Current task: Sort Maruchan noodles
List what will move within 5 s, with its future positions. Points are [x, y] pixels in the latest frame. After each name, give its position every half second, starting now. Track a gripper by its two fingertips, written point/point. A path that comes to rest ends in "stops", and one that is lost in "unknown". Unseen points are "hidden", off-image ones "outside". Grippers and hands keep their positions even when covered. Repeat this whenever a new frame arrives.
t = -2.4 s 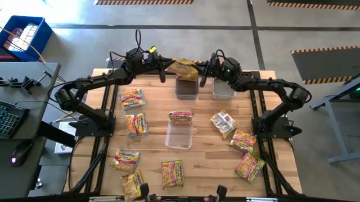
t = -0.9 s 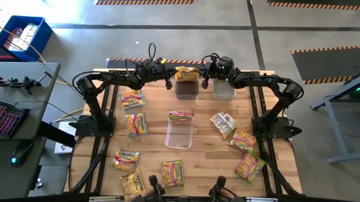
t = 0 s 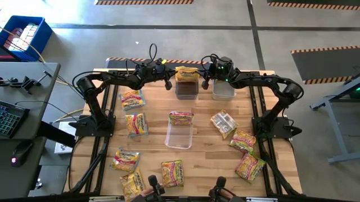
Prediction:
robot's left gripper: [177, 71]/[177, 72] [176, 71]/[177, 74] [176, 71]/[177, 72] [176, 72]/[176, 72] [176, 72]/[176, 73] [176, 71]/[176, 71] [175, 72]/[175, 72] [174, 74]/[174, 74] [174, 74]/[174, 74] [174, 72]/[174, 72] [170, 75]/[170, 75]
robot's right gripper: [196, 71]/[196, 71] [196, 72]/[196, 72] [197, 73]/[197, 73] [197, 72]/[197, 72] [196, 73]/[198, 71] [198, 72]/[200, 68] [206, 89]/[206, 88] [201, 88]/[201, 88] [197, 85]/[197, 85] [196, 80]/[196, 80] [199, 75]/[199, 75]

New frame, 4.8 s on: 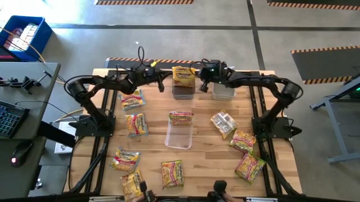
robot's left gripper: [171, 73]/[171, 73] [170, 77]/[170, 77] [173, 81]/[173, 81] [165, 86]/[165, 86] [156, 102]/[156, 102] [149, 111]/[149, 113] [142, 128]/[143, 130] [133, 138]/[135, 142] [135, 146]/[139, 150] [133, 153]/[137, 158] [134, 156]/[137, 160]
robot's right gripper: [198, 75]/[198, 75] [200, 79]/[200, 79] [198, 89]/[198, 89] [201, 87]/[201, 87] [205, 85]/[205, 85] stops

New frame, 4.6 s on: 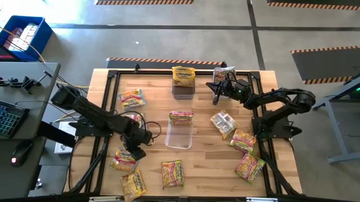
blue-edged noodle packet: [125, 160] [125, 160] [124, 161] [124, 162] [123, 162] [122, 163] [122, 163] [121, 162] [125, 154] [138, 136] [150, 118]
blue-edged noodle packet: [136, 125] [136, 125] [136, 125] [136, 125] [136, 125] [136, 125] [136, 125] [136, 125] [136, 123] [137, 120] [138, 117]
robot's left gripper: [132, 154]/[136, 159] [136, 155]/[139, 160] [135, 156]/[138, 161] [136, 159]/[136, 160] [135, 156]/[135, 156] [123, 161]/[125, 166] [126, 156]/[128, 162] [128, 158]/[129, 163] [131, 156]/[131, 157] [142, 134]/[142, 134] [151, 113]/[151, 113]
robot's right gripper: [206, 83]/[206, 83] [206, 83]/[206, 83] [206, 83]/[206, 83] [206, 83]/[206, 83] [206, 83]/[206, 83] [206, 83]/[206, 83] [206, 83]/[206, 83] [206, 84]/[206, 84] [206, 84]/[206, 84] [205, 82]/[205, 82] [194, 90]/[194, 90]

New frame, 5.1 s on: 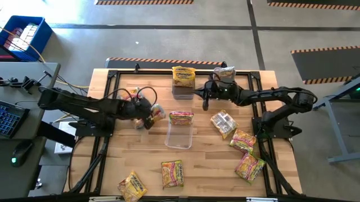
blue-edged noodle packet: [152, 114] [161, 105] [165, 100] [166, 99] [168, 98] [169, 98] [169, 97] [171, 96] [172, 96] [172, 97] [171, 94]
robot's left gripper: [153, 111]/[153, 111] [160, 101]/[160, 101] [164, 97]/[164, 97] [164, 97]/[164, 97] [166, 97]/[166, 97] [167, 97]/[167, 97] [167, 95]/[167, 95] [159, 97]/[159, 100] [158, 94]/[159, 99] [166, 95]/[167, 103] [168, 97]/[168, 100]
robot's right gripper: [192, 91]/[192, 91] [184, 102]/[185, 95] [172, 103]/[174, 95] [171, 102]/[173, 95] [169, 105]/[171, 97] [169, 107]/[169, 101] [169, 106]/[169, 102] [175, 99]/[175, 93] [176, 102]/[174, 97] [176, 104]/[174, 98] [175, 102]/[174, 94]

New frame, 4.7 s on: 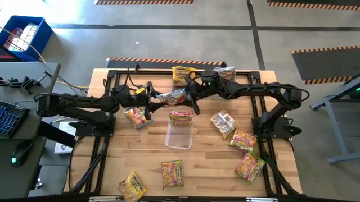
blue-edged noodle packet: [172, 97] [171, 92] [174, 90] [180, 91] [180, 91] [185, 90] [199, 85] [212, 80] [220, 77] stops
robot's left gripper: [168, 96]/[168, 103] [167, 95]/[167, 96] [169, 92]/[169, 92] [177, 91]/[177, 92] [177, 92]/[177, 93] [175, 88]/[175, 91] [171, 90]/[171, 93] stops
robot's right gripper: [176, 104]/[174, 98] [178, 95]/[179, 85] [185, 90]/[186, 78] [183, 97]/[183, 86] [182, 96]/[182, 89] [190, 86]/[190, 84] [216, 75]/[216, 74] [224, 79]/[224, 78] [221, 80]/[221, 79] [221, 80]/[222, 77] [222, 77]/[223, 71]

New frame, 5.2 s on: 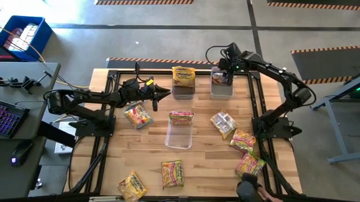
pink and green noodle packet: [243, 141] [243, 141] [243, 141] [243, 141] [243, 141] [243, 141] [243, 141] [243, 141] [243, 141] [239, 140] [236, 140]
robot's left gripper: [170, 91]/[171, 93] [170, 90]/[171, 92] [170, 91]/[171, 93] [170, 91]/[171, 93] [170, 91]/[171, 93] [171, 95]/[171, 97] [173, 97]/[173, 99] stops
robot's right gripper: [223, 75]/[225, 69] [226, 83]/[226, 83] [225, 77]/[225, 77] [223, 79]/[224, 78] [218, 79]/[218, 79] [216, 90]/[216, 90] [219, 105]/[219, 105] [233, 133]/[233, 133] [236, 150]/[240, 146] [234, 146]/[235, 145] [222, 144]/[222, 143]

